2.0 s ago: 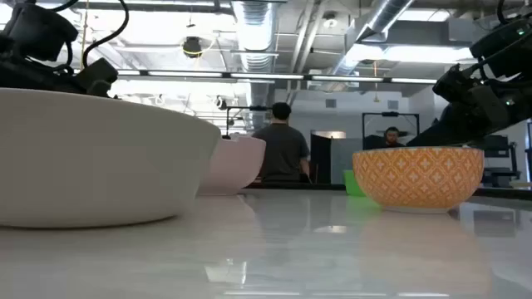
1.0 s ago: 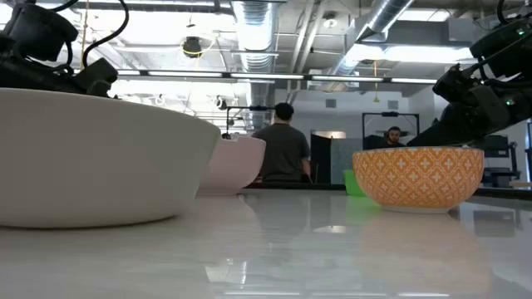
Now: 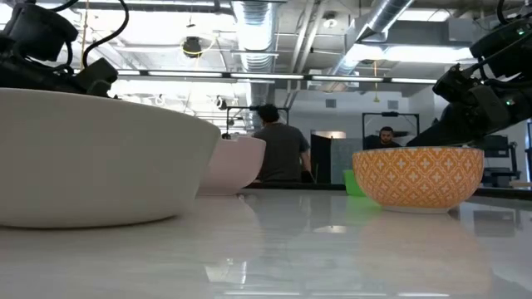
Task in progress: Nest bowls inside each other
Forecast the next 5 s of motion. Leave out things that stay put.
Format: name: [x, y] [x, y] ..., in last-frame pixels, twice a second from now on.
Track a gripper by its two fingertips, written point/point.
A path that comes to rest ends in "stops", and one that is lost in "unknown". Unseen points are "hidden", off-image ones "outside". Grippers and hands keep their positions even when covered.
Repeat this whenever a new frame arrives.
white bowl: [71, 158] [71, 158] [71, 158] [71, 158] [71, 158] [71, 158] [71, 158] [77, 157] [111, 155] [152, 130] [215, 56]
right gripper: [406, 146]/[411, 147] [406, 146]/[411, 147] [406, 146]/[411, 147] [396, 119]/[394, 124] [384, 62]/[376, 76] [323, 19]/[319, 31] [229, 63]/[227, 64] [188, 122]/[160, 118] [189, 152]/[173, 143] [195, 147]/[189, 135] [216, 54]/[215, 47]

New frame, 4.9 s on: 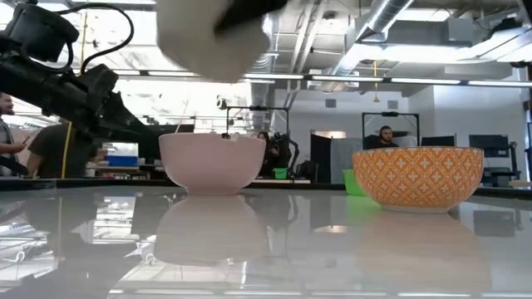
white bowl: [213, 35] [222, 141] [220, 143] [219, 139] [219, 141] [219, 145] [219, 150] [219, 158] stops
orange patterned bowl: [417, 179] [417, 179] [417, 179] [417, 179] [417, 179] [417, 179] [417, 179] [417, 179] [417, 179] [417, 179] [413, 163]
right gripper: [216, 32]/[215, 24] [217, 142]/[216, 139] [218, 144]/[216, 140] [222, 131]/[220, 126] [225, 114]/[223, 111] [229, 110]/[226, 108] [244, 106]/[241, 104] [265, 98]/[262, 96] [348, 109]/[344, 106] [450, 108]/[412, 119] [475, 109]/[430, 121]

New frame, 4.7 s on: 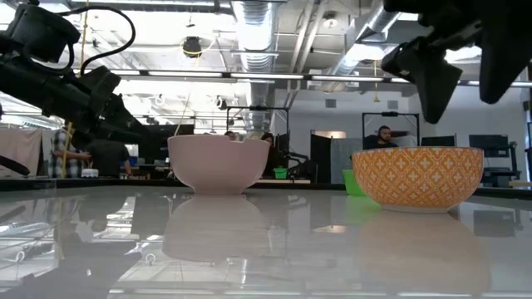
orange patterned bowl: [417, 179] [410, 152] [402, 124] [286, 81] [229, 111] [220, 130] [218, 142] [217, 151] hidden hidden hidden
right gripper: [490, 103]/[431, 123] [466, 112]/[430, 120] [442, 122]/[428, 117] [296, 92]/[293, 86] [228, 124]/[227, 120] [223, 137]/[219, 134] [225, 140]/[220, 138] [226, 139]/[219, 138] [235, 121]/[231, 118] [308, 122]/[304, 120] [368, 170]/[364, 169]

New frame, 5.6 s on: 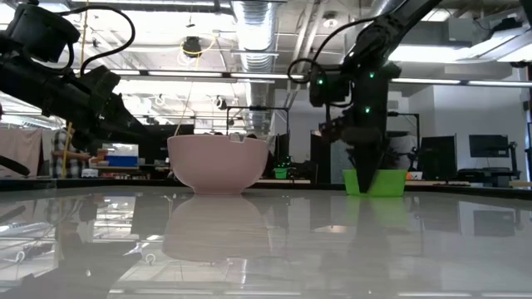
small green bowl: [375, 183] [344, 142] [286, 118] [223, 100] [218, 122] [219, 134] [221, 137] [222, 139] [223, 140] hidden hidden
right gripper: [364, 193]/[366, 189] [338, 147]/[341, 143] [280, 122]/[281, 118] [214, 105]/[215, 101] [209, 129]/[209, 124] [210, 142]/[210, 138] [216, 145]/[216, 141] [220, 147]/[219, 143] [222, 142]/[219, 139] [235, 119]/[231, 117] [272, 89]/[269, 86]

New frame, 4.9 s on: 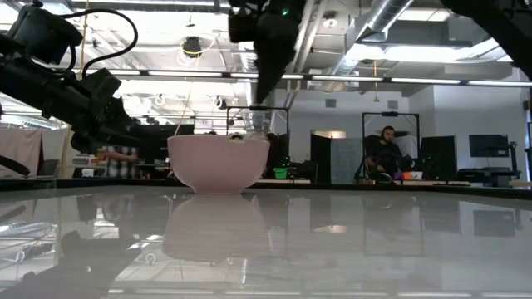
right gripper: [259, 104]/[256, 101] [320, 41]/[318, 39] [363, 38]/[366, 41] [387, 72]/[391, 74] [401, 89]/[405, 92] [408, 103]/[412, 106] [412, 116]/[416, 118] [416, 129]/[421, 131] stops

